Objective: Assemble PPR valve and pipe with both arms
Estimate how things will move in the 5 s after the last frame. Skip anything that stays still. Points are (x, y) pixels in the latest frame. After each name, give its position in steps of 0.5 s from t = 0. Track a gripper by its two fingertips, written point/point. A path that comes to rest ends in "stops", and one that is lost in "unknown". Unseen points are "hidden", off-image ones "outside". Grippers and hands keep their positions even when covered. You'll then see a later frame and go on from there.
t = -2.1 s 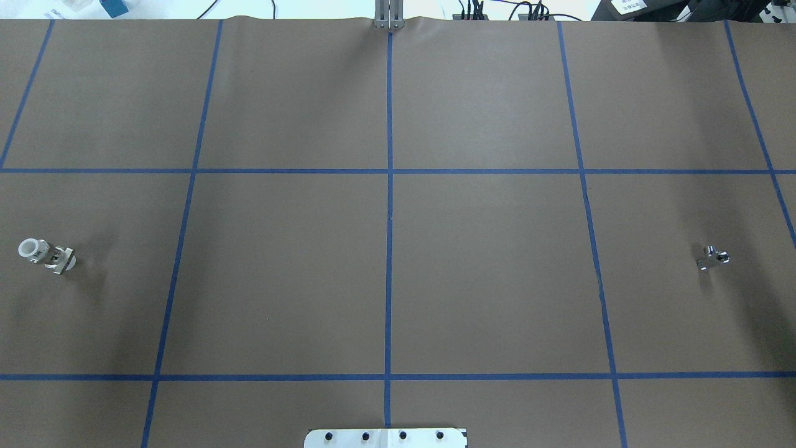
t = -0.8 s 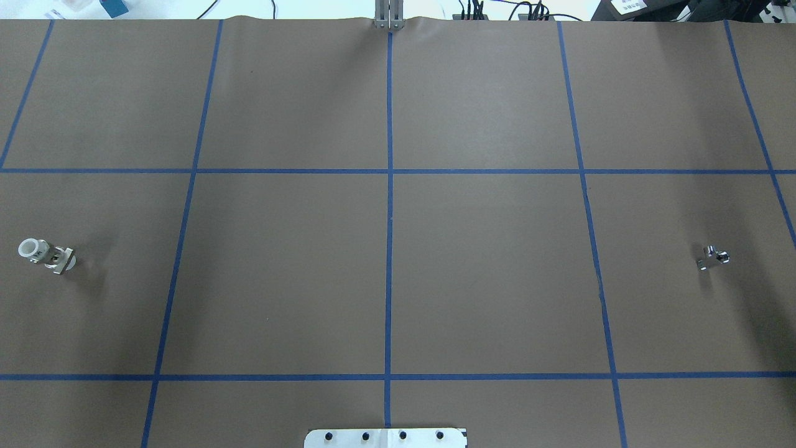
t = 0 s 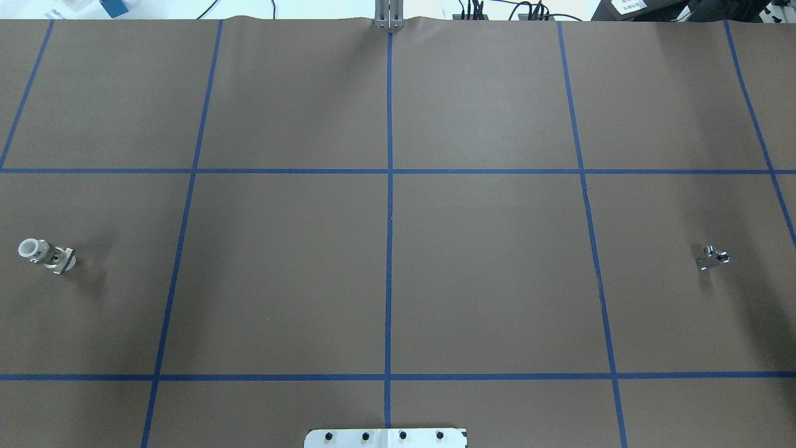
white PPR valve: (47, 256) (47, 256) (47, 256) (47, 256) (47, 256) (47, 256) (47, 256) (47, 256) (47, 256) (51, 253) (95, 225)
robot's left gripper: outside outside outside outside/(23, 216) outside/(42, 230) (2, 231)/(47, 242) (8, 233)/(49, 244) (12, 237)/(51, 247) (20, 240)/(48, 247) (28, 241)/(45, 245) (57, 224)/(75, 225)

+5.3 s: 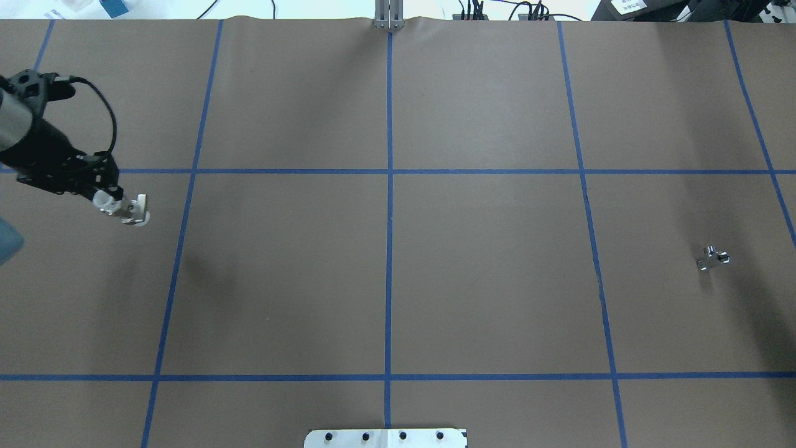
white PPR valve: (122, 208) (240, 197) (344, 181) (388, 177) (393, 180) stops
robot's left gripper: (101, 199)/(121, 196) (219, 189)/(240, 183) (332, 174)/(350, 167) (376, 171)/(392, 163) (381, 175)/(398, 168) (381, 176)/(397, 168) (381, 176)/(397, 169) (380, 177)/(396, 170) (378, 179)/(396, 170) (376, 179)/(406, 164) (328, 198)/(363, 181)
robot's right gripper: outside outside outside outside outside outside outside outside outside (795, 204)/outside (766, 203)/outside

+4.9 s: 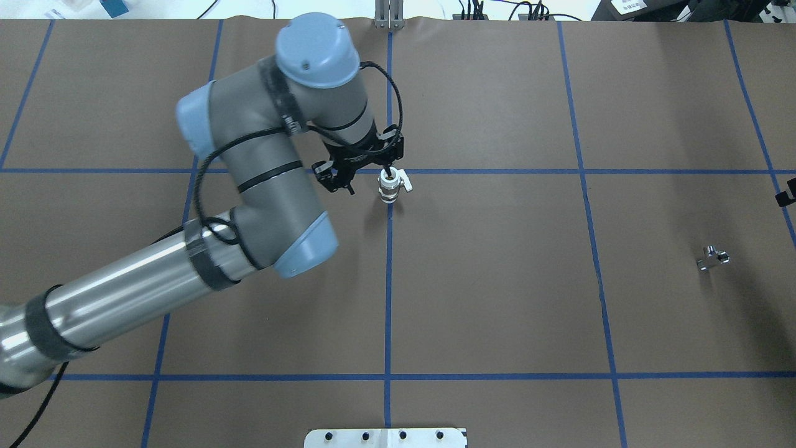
chrome pipe fitting: (713, 258) (713, 258) (713, 258) (713, 258) (713, 258) (713, 258) (713, 258) (704, 253) (667, 226) (605, 179) (516, 143)
robot's left gripper: (350, 189)/(384, 173) (256, 223)/(293, 208) (183, 243)/(222, 233) (157, 246)/(198, 239) (153, 245)/(193, 238) (154, 244)/(194, 238) (155, 244)/(195, 237) (156, 243)/(196, 237) (153, 241)/(193, 234) (129, 227)/(169, 224) (91, 215)/(136, 218)
robot's right gripper: (777, 203)/outside (729, 211)/(772, 208) (724, 239)/(767, 236) (709, 250)/(753, 247) (699, 260)/(742, 257) (699, 261)/(730, 258) (702, 261)/(725, 259) (704, 260)/(718, 259) (671, 235)/(685, 235) (599, 182)/(614, 183) (508, 142)/(523, 146)

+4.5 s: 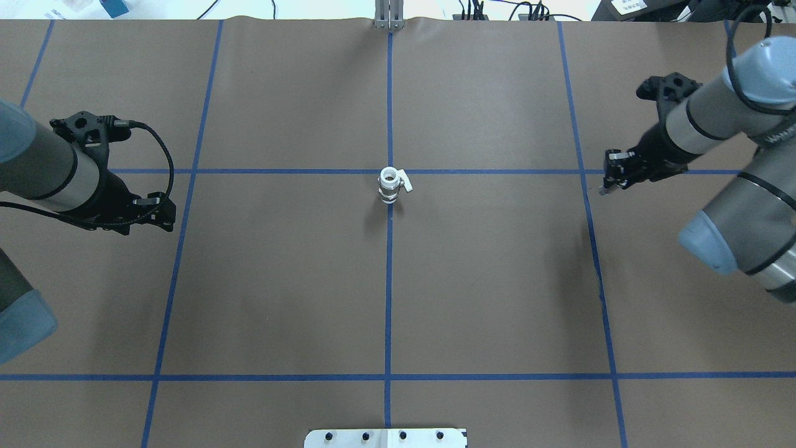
chrome pipe fitting: (612, 182) (523, 146) (445, 121) (411, 126) (399, 136) (387, 147) (387, 153) (387, 157) stops
robot's left gripper: (132, 228)/(172, 225) (94, 216)/(138, 218) (51, 202)/(105, 208) (32, 199)/(85, 206) stops
robot's right gripper: (606, 186)/(620, 187) (515, 145)/(530, 149) (438, 118)/(453, 123) (391, 129)/(407, 134) (378, 145)/(394, 149) (378, 150)/(393, 154) (378, 157)/(393, 161) (379, 160)/(394, 164) stops

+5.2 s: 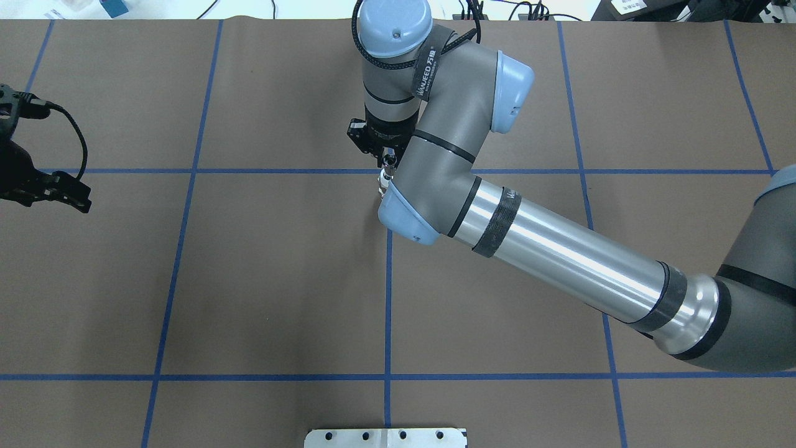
robot's left gripper: (34, 201)/(87, 207) (34, 201)/(87, 207) (34, 200)/(87, 206) (34, 201)/(87, 206) (34, 201)/(88, 206) (34, 201)/(88, 206) (35, 201)/(88, 207) (35, 201)/(89, 207) (34, 201)/(87, 206) (20, 194)/(73, 200) outside
robot's right gripper: (382, 164)/(397, 168) (382, 167)/(397, 171) (382, 170)/(397, 173) (383, 171)/(398, 174) (379, 169)/(403, 174) (377, 168)/(404, 174) (372, 165)/(403, 172) (399, 164)/(444, 176) (493, 177)/(543, 185) (620, 176)/(669, 176) (717, 179)/(765, 176)

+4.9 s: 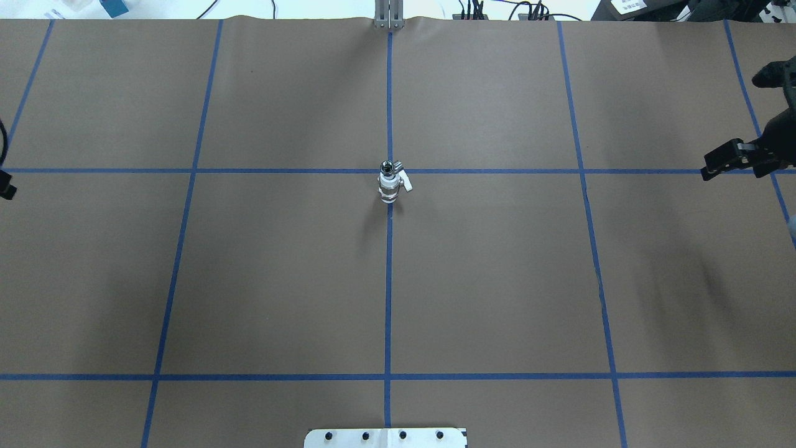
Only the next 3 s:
robot's left gripper: outside/(12, 194) outside outside outside outside stops
robot's right gripper: (700, 177)/(749, 175) (748, 183)/outside (772, 188)/outside (782, 197)/outside stops

